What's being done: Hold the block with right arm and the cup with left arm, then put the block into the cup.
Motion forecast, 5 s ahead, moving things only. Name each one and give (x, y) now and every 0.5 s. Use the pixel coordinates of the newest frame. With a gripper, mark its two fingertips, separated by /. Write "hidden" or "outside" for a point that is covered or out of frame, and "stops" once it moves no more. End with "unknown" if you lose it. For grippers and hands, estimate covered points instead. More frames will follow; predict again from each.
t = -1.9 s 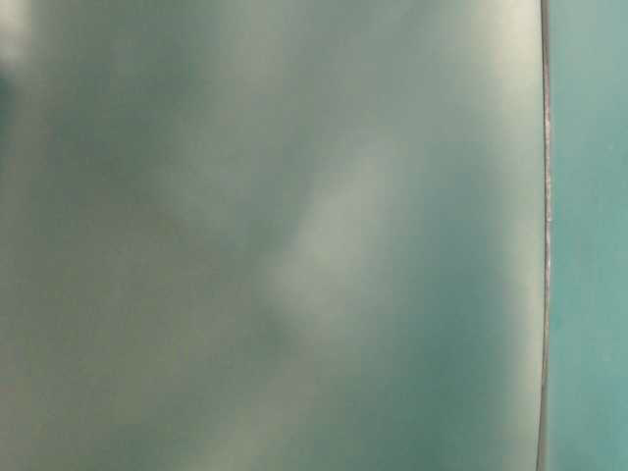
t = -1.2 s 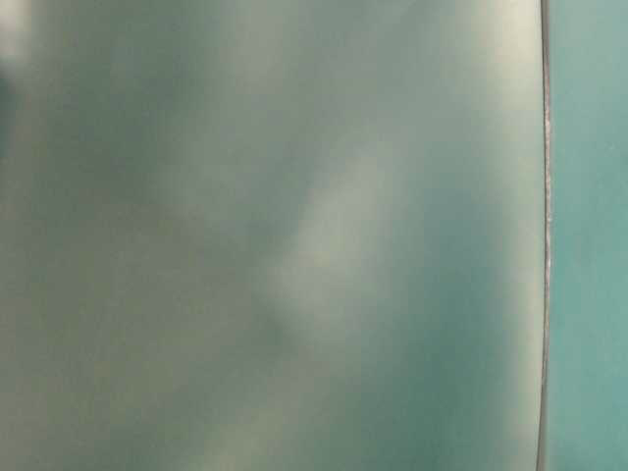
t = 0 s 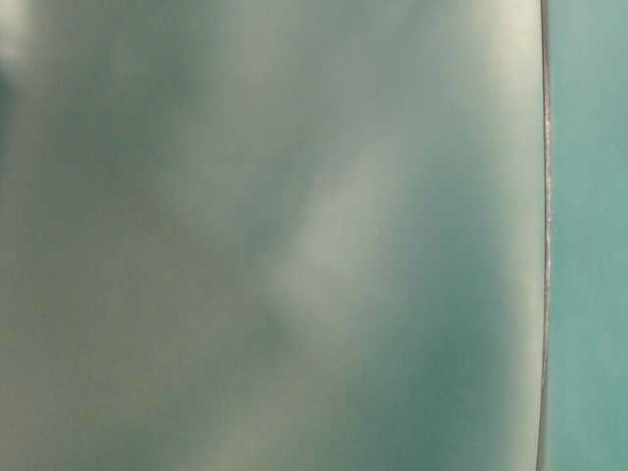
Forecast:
orange block: hidden hidden hidden hidden hidden hidden hidden hidden (518, 106) (474, 228) (469, 276)
yellow cup: hidden hidden hidden hidden hidden hidden hidden hidden (617, 355) (589, 272) (583, 249)
left gripper: outside outside outside outside outside outside outside outside (542, 102)/(536, 105) (498, 229)/(492, 229) (499, 279)/(492, 279)
right gripper: outside outside outside outside outside outside outside outside outside (626, 298)/(613, 269) (626, 250)/(610, 245)

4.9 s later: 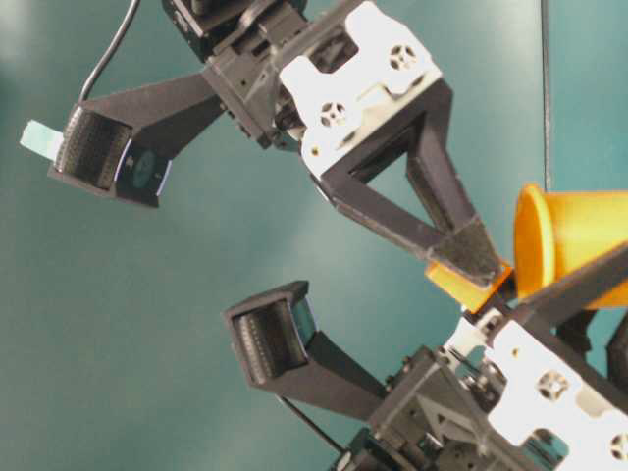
left gripper: (496, 281)/(491, 279) (510, 273)/(498, 279) (511, 272)/(499, 278) (511, 272)/(499, 278) (514, 269)/(502, 276) stops

